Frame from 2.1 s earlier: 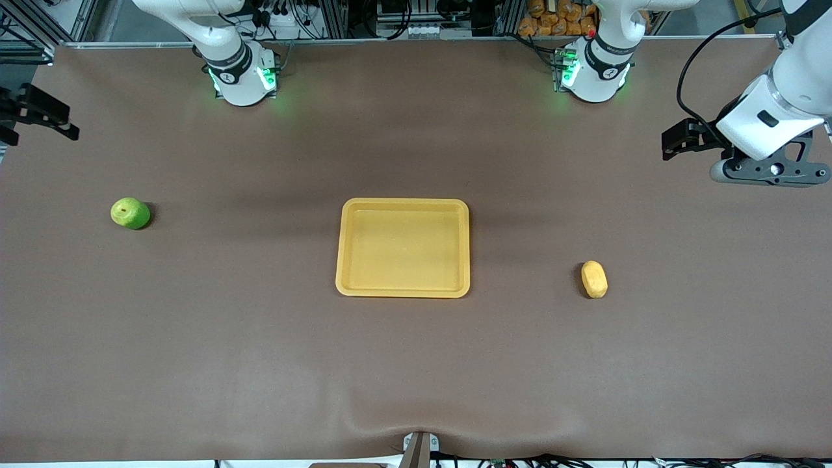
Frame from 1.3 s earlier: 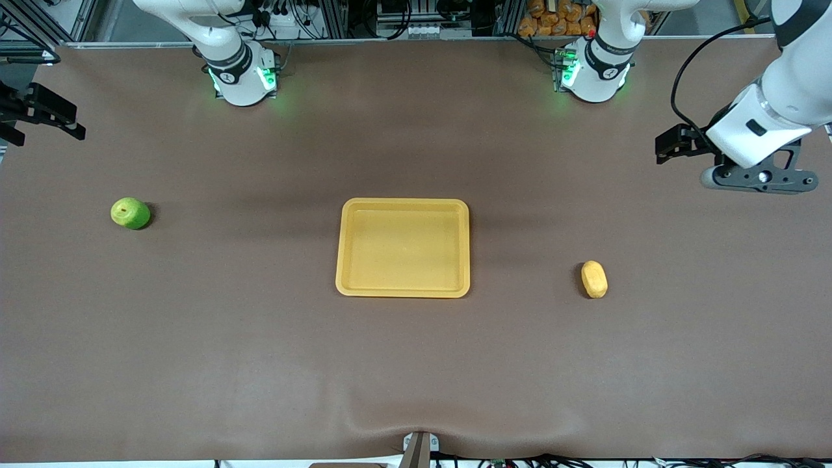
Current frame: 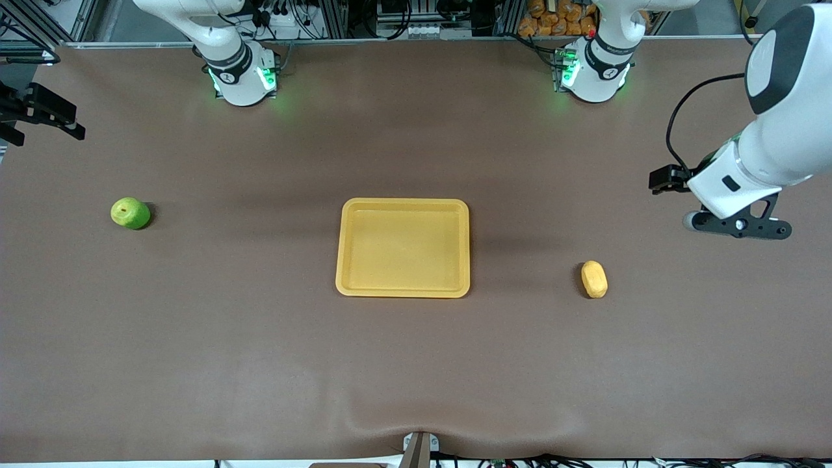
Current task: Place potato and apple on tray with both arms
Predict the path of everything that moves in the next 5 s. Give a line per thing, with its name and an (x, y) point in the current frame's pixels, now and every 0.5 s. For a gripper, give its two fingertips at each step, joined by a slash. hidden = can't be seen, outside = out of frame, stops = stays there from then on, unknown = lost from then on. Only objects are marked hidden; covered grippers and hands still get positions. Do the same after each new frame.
yellow potato: (594, 278) (594, 278) (594, 278) (594, 278) (594, 278) (594, 278) (594, 278) (593, 279) (595, 280) (611, 284) (607, 281)
robot's left gripper: (659, 195)/(712, 200) (664, 230)/(714, 234) (638, 250)/(683, 254) (623, 253)/(665, 258) (608, 269)/(646, 271) (595, 283)/(630, 281) (581, 287)/(614, 282) (584, 287)/(608, 284) (588, 289)/(607, 286) (607, 294)/(627, 291) (606, 290)/(628, 285)
robot's right gripper: (26, 141)/(82, 135) (27, 144)/(82, 138) (36, 159)/(90, 153) (45, 176)/(96, 172) (64, 194)/(111, 191) (64, 187)/(108, 187) (69, 183)/(109, 186) (74, 185)/(112, 191) (72, 193)/(107, 198) (79, 203)/(113, 208) (93, 207)/(125, 213)

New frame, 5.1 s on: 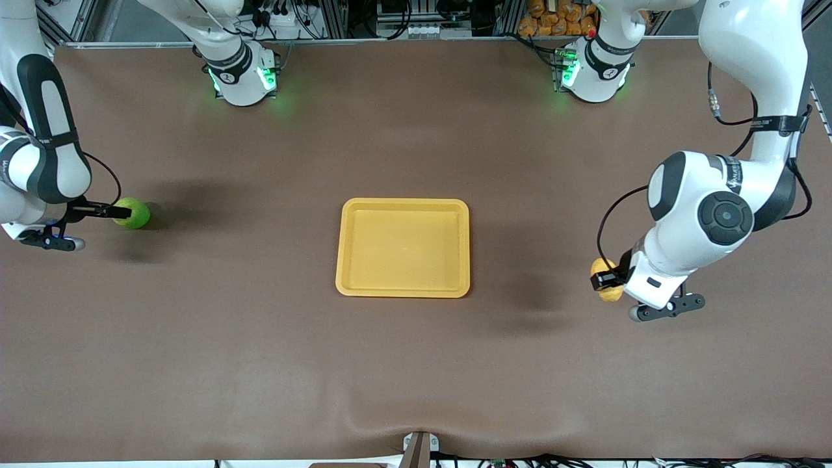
green apple: (130, 213) (130, 213) (129, 213) (119, 207) (108, 202) (101, 197) (113, 194) (137, 191) (166, 190) (207, 191) (253, 195)
yellow potato: (606, 279) (576, 269) (549, 259) hidden hidden hidden hidden hidden hidden hidden (441, 257)
robot's left gripper: (601, 289)/(622, 284) (574, 277)/(595, 271) (541, 269)/(562, 262) (491, 261)/(511, 254) (449, 255)/(470, 251) (437, 259)/(457, 255) (429, 258)/(448, 256) (432, 262)/(453, 259) (419, 264)/(454, 260) (458, 282)/(498, 272) (537, 286)/(580, 279)
robot's right gripper: (95, 208)/(127, 213) (104, 208)/(136, 213) (111, 209)/(142, 214) (118, 204)/(144, 208) (91, 197)/(120, 200) (86, 195)/(116, 196) (96, 191)/(127, 193) (124, 187)/(157, 192) (150, 184)/(182, 192) (194, 182)/(225, 194) (240, 188)/(272, 199)

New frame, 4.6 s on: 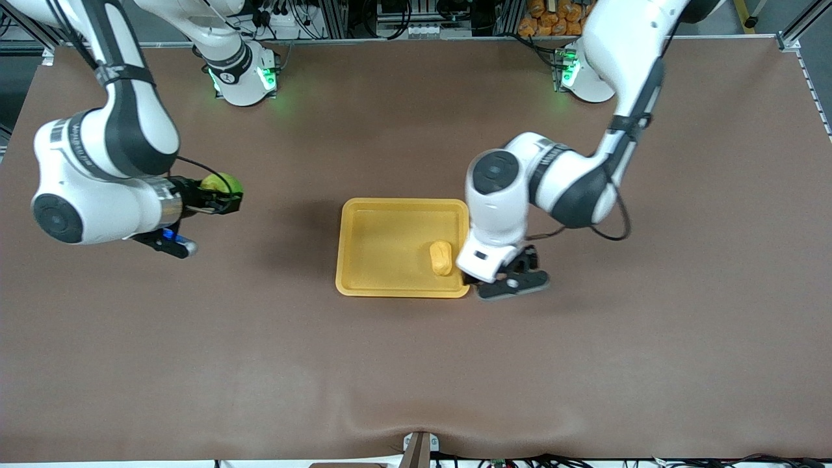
green apple: (221, 192) (266, 197) (321, 210) (355, 226) (364, 233) stops
robot's left gripper: (481, 288)/(521, 278) (555, 280)/(598, 275) (616, 250)/(662, 255) (647, 219)/(695, 230) (662, 190)/(713, 201) (676, 178)/(732, 190) (678, 160)/(735, 170) (680, 161)/(737, 169) (681, 161)/(739, 169) (696, 157)/(755, 165) (713, 146)/(772, 152)
robot's right gripper: (207, 184)/(238, 195) (251, 191)/(283, 202) (309, 204)/(339, 213) (338, 219)/(368, 224) (346, 228)/(374, 232) (351, 231)/(380, 235) (356, 231)/(385, 235) (352, 230)/(384, 234) (343, 233)/(378, 238) (325, 229)/(363, 235) (276, 217)/(317, 227)

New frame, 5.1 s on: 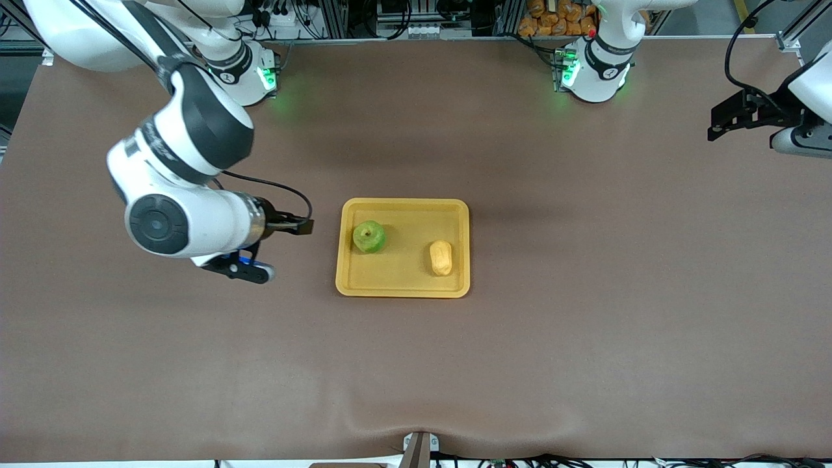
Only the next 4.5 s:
robot's left gripper: (714, 141)/(773, 148) (709, 135)/(768, 142) (704, 135)/(763, 142) (710, 135)/(769, 142) (707, 146)/(766, 151) (716, 145)/(777, 153) (722, 145)/(783, 153) (719, 147)/(779, 151) (696, 147)/(756, 151) (696, 149)/(755, 153)
robot's right gripper: (265, 212)/(307, 221) (227, 211)/(273, 218) (178, 205)/(226, 216) (91, 182)/(146, 192) (16, 172)/(72, 176) (13, 167)/(66, 170) (8, 155)/(62, 158) stops

